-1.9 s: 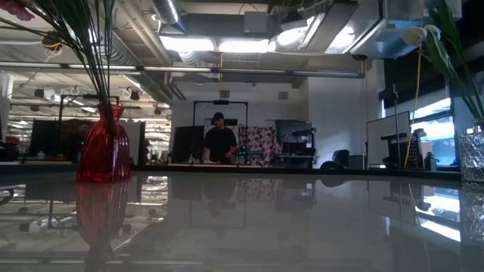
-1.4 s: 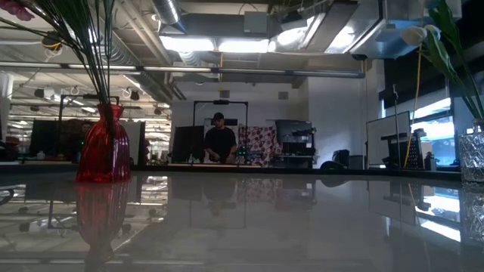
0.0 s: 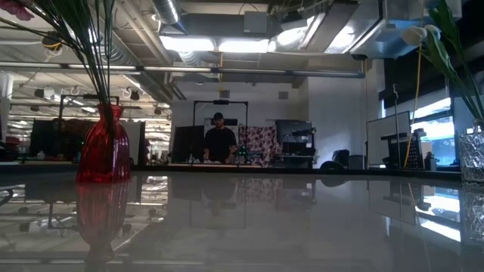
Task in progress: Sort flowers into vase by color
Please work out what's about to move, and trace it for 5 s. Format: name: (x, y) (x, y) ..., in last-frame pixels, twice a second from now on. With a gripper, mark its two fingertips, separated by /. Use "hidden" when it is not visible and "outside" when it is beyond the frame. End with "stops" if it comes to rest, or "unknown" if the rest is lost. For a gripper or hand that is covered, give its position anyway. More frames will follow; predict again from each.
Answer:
red ribbed glass vase: (104, 146) (113, 146) (121, 147) stops
pink flowers with green stems: (73, 42) (82, 42) (90, 45) (92, 47) stops
robot's left gripper: outside (99, 9)/outside (96, 45)/(102, 36) (104, 79)/(113, 74) (105, 94)/(113, 89) stops

